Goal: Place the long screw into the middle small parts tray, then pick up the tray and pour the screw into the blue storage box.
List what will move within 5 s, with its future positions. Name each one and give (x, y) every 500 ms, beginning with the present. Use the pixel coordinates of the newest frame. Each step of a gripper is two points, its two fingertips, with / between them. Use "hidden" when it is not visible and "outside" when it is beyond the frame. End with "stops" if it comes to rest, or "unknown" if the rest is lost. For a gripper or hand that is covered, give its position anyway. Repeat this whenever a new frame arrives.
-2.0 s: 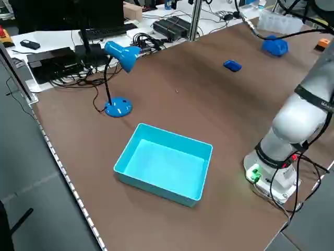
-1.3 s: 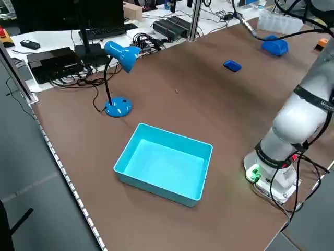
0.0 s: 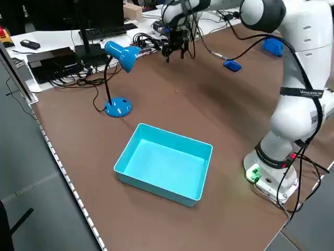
long screw: (177, 91) (177, 91) (177, 91) (177, 91) (177, 91) (181, 85) (185, 78) (190, 70) (202, 66) (217, 61) (231, 57)
black robot gripper: (168, 62)/(182, 59) (168, 79)/(182, 76) (169, 85)/(182, 82) (171, 89)/(181, 86) (173, 92)/(180, 90) (178, 86)/(183, 85) (183, 79)/(187, 78) (188, 71)/(191, 70) (201, 66)/(204, 66) (216, 62)/(218, 61) (230, 58)/(232, 57)

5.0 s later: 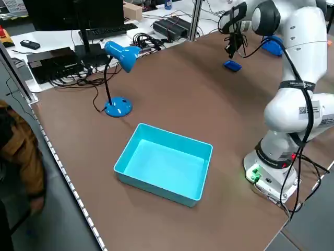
long screw: (231, 57) (232, 61) (232, 65) stops
black robot gripper: (230, 58)/(232, 57) (229, 58)/(234, 57) (229, 59)/(236, 56) outside outside outside (243, 42)/(249, 42) (241, 48)/(247, 48) (239, 57)/(244, 58) (237, 65)/(241, 66) (238, 65)/(241, 66)

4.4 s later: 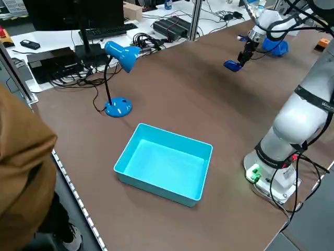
long screw: (232, 66) (232, 66) (232, 66) (232, 66) (230, 66) (230, 58) (229, 48) hidden hidden (273, 26) (281, 27)
small dark blue parts tray: (232, 65) (232, 65) (232, 65) (232, 65) (230, 65) (230, 57) (229, 47) (243, 33) (260, 24) (273, 25) (282, 26)
black robot gripper: (237, 65)/(241, 66) (238, 65)/(241, 66) (238, 65)/(241, 66) (238, 64)/(240, 66) (237, 64)/(239, 65) (236, 56)/(238, 57) (236, 46)/(238, 47) (250, 32)/(252, 33) (267, 23)/(269, 24) (279, 22)/(281, 23) (287, 22)/(289, 23)

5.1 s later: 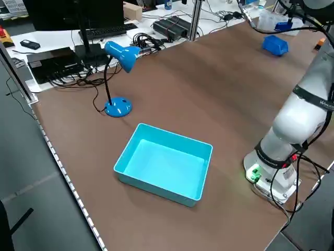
small dark blue parts tray: (283, 27) (285, 27) (287, 27) (285, 28) (284, 28) (282, 29) (283, 29) (284, 29) (278, 25) (273, 22) (263, 22)
black robot gripper: (289, 22)/(291, 23) (289, 22)/(291, 22) (290, 21)/(292, 22) (288, 22)/(290, 22) (286, 22)/(288, 22) (284, 22)/(287, 22) (284, 22)/(286, 22) (284, 23)/(286, 23) (281, 20)/(283, 20) (277, 16)/(280, 17) (270, 17)/(272, 18)

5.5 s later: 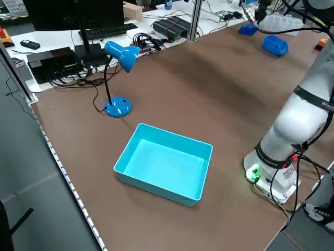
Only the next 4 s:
small dark blue parts tray: (247, 30) (232, 51) (227, 59) (225, 64) (223, 68) stops
black robot gripper: (255, 26)/(257, 27) (239, 48)/(241, 49) (234, 56)/(236, 57) (232, 61)/(234, 62) (230, 64)/(233, 65) (232, 54)/(236, 56) (232, 49)/(239, 50) outside outside

